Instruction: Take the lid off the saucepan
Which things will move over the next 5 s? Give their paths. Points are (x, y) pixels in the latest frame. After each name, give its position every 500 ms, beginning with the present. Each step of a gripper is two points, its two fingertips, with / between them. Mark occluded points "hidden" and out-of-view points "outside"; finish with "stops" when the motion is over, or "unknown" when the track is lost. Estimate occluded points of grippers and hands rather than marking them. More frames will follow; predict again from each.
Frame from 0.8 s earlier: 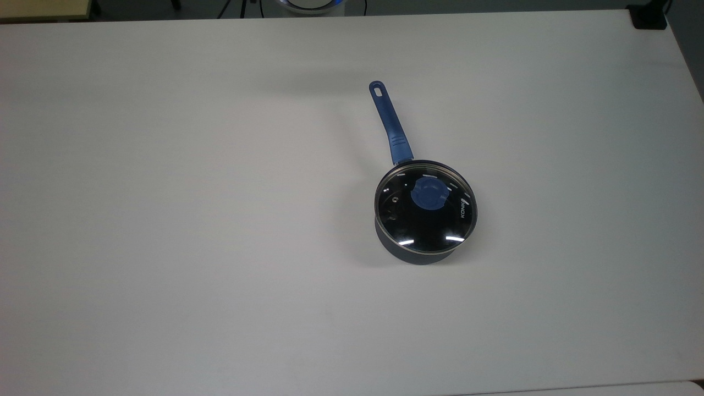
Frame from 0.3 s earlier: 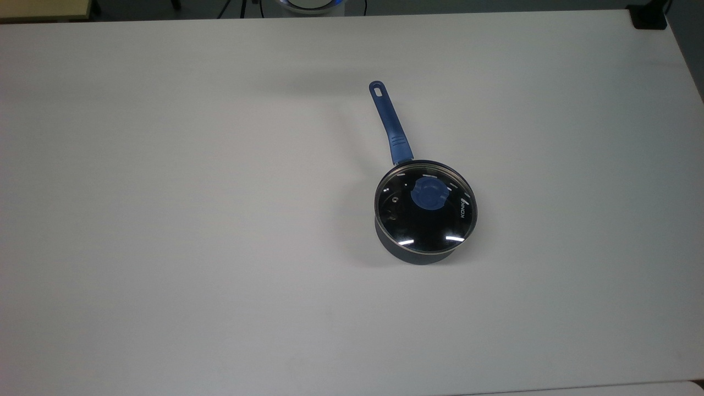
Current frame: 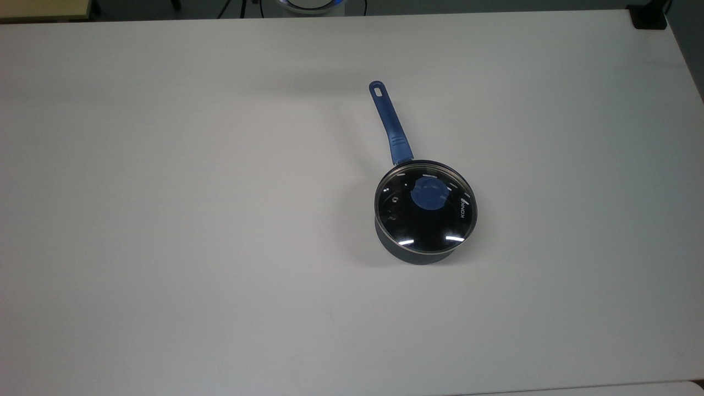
glass lid with blue knob: (426, 207) (426, 207) (426, 207) (426, 207) (426, 207) (425, 207) (425, 207) (424, 207) (417, 207) (371, 190) (283, 139)
gripper: outside/(255, 1) (192, 1)/(256, 6) (270, 82)/(330, 89) (368, 157)/(423, 171) (391, 179)/(443, 197) (399, 184)/(448, 204) (403, 186)/(449, 207) (413, 192)/(444, 206) (411, 192)/(442, 207) (376, 181)/(410, 195) (261, 113)/(295, 121)

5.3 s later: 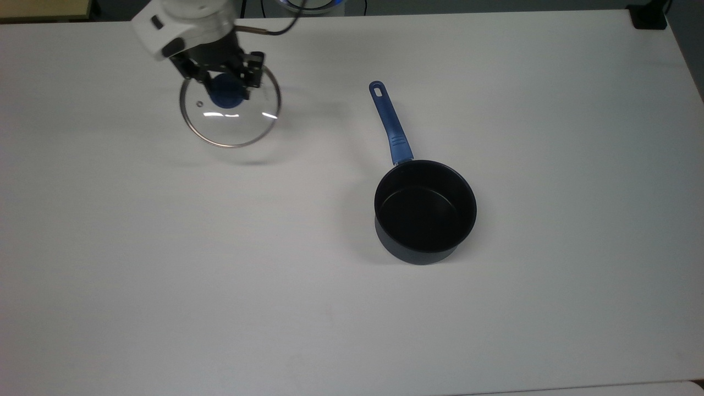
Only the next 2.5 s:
glass lid with blue knob: (230, 103) (235, 122) (239, 126) stops
gripper: (214, 93)/(246, 97) (220, 113)/(249, 114) (215, 102)/(256, 103) (207, 30)/(263, 39) outside/(305, 7) (227, 25)/(290, 31)

